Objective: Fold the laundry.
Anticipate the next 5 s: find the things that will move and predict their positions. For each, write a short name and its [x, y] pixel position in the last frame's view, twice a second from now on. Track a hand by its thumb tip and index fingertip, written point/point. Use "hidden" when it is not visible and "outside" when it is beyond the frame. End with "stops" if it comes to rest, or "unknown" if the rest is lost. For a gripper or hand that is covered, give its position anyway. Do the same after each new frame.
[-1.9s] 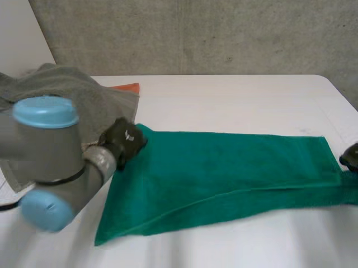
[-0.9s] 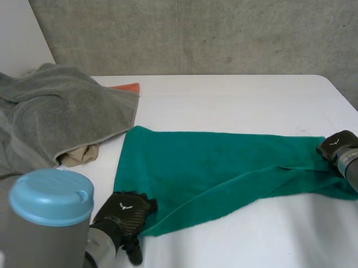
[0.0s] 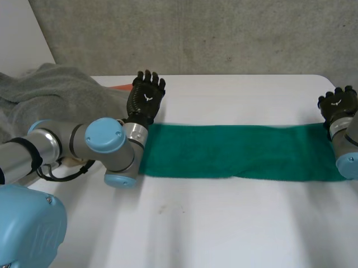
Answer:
green towel: [243, 151] [238, 153] [232, 155] [228, 158] [222, 158] [214, 158] [210, 161] [207, 161] [206, 161] [229, 148] [276, 125]
left robot hand: [151, 116]/[163, 83] [143, 123]/[154, 81] [135, 130]/[145, 80] [141, 133]/[153, 78] [157, 132]/[170, 75] [170, 139]/[183, 84] [208, 159]/[222, 109] [185, 165]/[200, 117] [198, 160]/[231, 106] [208, 163]/[249, 105] [209, 163]/[249, 106]
right robot hand: [327, 126]/[321, 102] [276, 134]/[270, 115] [226, 142]/[219, 128] [227, 161]/[214, 136] [253, 169]/[235, 136] [228, 153]/[215, 129] [246, 162]/[239, 115] [248, 169]/[241, 124] [242, 182]/[237, 136] [252, 165]/[248, 130] [277, 127]/[275, 107]

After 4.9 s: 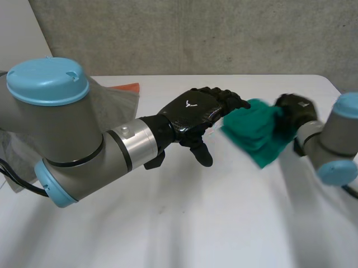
green towel: [260, 130] [341, 109] [339, 115] stops
grey towel: [56, 117] [56, 117] [56, 117] [56, 117] [72, 99] [196, 168] [208, 167] [208, 167] [204, 165] [195, 159] [186, 165]
left robot hand: [208, 164]/[248, 106] [213, 163]/[255, 106] [214, 169]/[257, 111] [70, 106]/[80, 58] [76, 66]/[81, 50] [213, 136]/[224, 112] [169, 147]/[182, 97] [158, 185]/[165, 153] [160, 159]/[164, 146] [140, 115]/[144, 105] [125, 95]/[130, 83]
right robot hand: [277, 127]/[275, 107] outside outside [298, 137]/[272, 91] [298, 167]/[269, 122] [306, 164]/[279, 118] [293, 169]/[264, 123] [281, 169]/[247, 125] [274, 180]/[246, 141] [249, 207]/[228, 180] [246, 170]/[211, 126]

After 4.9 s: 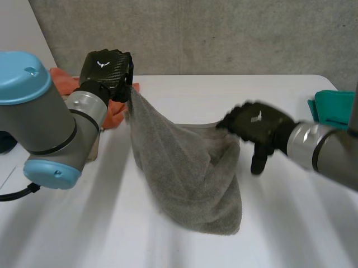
grey towel: [187, 165] [185, 166] [176, 59] [181, 121] [182, 135] [183, 137] [191, 138] [184, 127] [168, 106] [155, 99] [189, 121]
left robot hand: [125, 96]/[130, 84] [124, 92]/[130, 78] [101, 8]/[106, 0] [130, 140]/[139, 121] [119, 175]/[128, 134] [113, 169]/[119, 151] [109, 147]/[115, 135] [98, 100]/[105, 89] [78, 34]/[87, 25] [55, 15]/[64, 3] [72, 66]/[78, 53]
right robot hand: [256, 171]/[218, 126] [209, 164]/[181, 126] [251, 14]/[245, 0] [247, 135]/[234, 115] [248, 160]/[234, 140] [249, 164]/[236, 133] [274, 163]/[260, 121] [273, 168]/[259, 135] [255, 155]/[252, 125] [281, 115]/[279, 97] [313, 104]/[303, 88]

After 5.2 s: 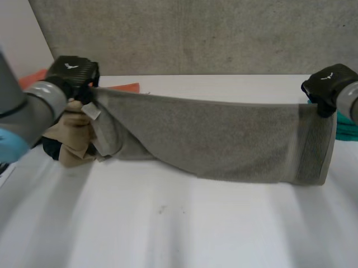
grey towel: [215, 135] [210, 55] [208, 118] [207, 142] [207, 147] [213, 153] [229, 157] [204, 157] [197, 162] [199, 161] [202, 163]
left robot hand: [89, 98]/[95, 85] [87, 42]/[93, 26] [98, 146]/[107, 132] [105, 163]/[115, 141] [109, 148]/[120, 117] [112, 138]/[123, 97] [111, 144]/[122, 97] [111, 147]/[123, 96] [138, 148]/[153, 96] [166, 155]/[180, 111] [152, 155]/[163, 111]
right robot hand: [320, 112]/[305, 92] [328, 50]/[321, 30] [317, 141]/[304, 123] [312, 163]/[296, 138] [310, 158]/[294, 124] [318, 152]/[304, 116] [324, 141]/[319, 128] [198, 143]/[183, 124] [244, 176]/[218, 132] [255, 194]/[231, 149] [248, 176]/[228, 139]

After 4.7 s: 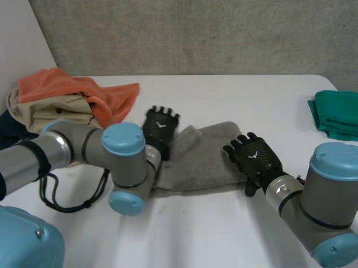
grey towel: [199, 161] [204, 165] [202, 169] [194, 171] [193, 171] [192, 172] [190, 169] [248, 86] [328, 100] hidden hidden
left robot hand: [167, 156]/[177, 117] [143, 155]/[153, 108] [136, 150]/[145, 96] [153, 146]/[166, 89] [170, 150]/[192, 94] [187, 154]/[219, 99] [194, 155]/[228, 99] [189, 139]/[221, 80] [194, 141]/[227, 82] [149, 126]/[175, 72] [92, 105]/[106, 58]
right robot hand: [249, 193]/[225, 149] [247, 165]/[230, 133] [230, 153]/[212, 118] [209, 168]/[181, 116] [214, 185]/[185, 136] [218, 201]/[189, 155] [215, 191]/[195, 161] [269, 88]/[261, 68] outside outside outside

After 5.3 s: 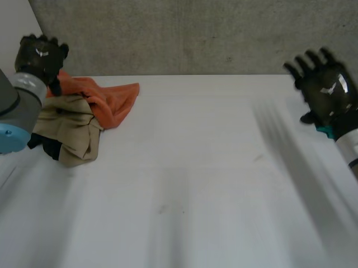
orange towel: [81, 95] [86, 93] [90, 87] [96, 88] [114, 83] [132, 78] [168, 111] [205, 165] [204, 165] [204, 164] [185, 169]
beige trousers: [59, 122] [61, 119] [61, 113] [60, 116] [60, 117] stops
left robot hand: [57, 93]/[65, 49] [57, 90]/[63, 75] [49, 65]/[52, 49] [65, 52]/[64, 18] [102, 40]/[106, 14] [140, 28]/[147, 11] [177, 69]/[190, 43] [186, 159]/[202, 116] [171, 181]/[185, 149] [185, 169]/[195, 152] [168, 133]/[177, 116]
right robot hand: [303, 119]/[286, 65] [297, 155]/[277, 105] [297, 157]/[278, 108] [297, 158]/[278, 109] [303, 154]/[286, 104] [309, 151]/[293, 100] [310, 153]/[293, 102] [289, 173]/[267, 123] [265, 193]/[239, 145] [266, 196]/[242, 147] [257, 178]/[247, 131]

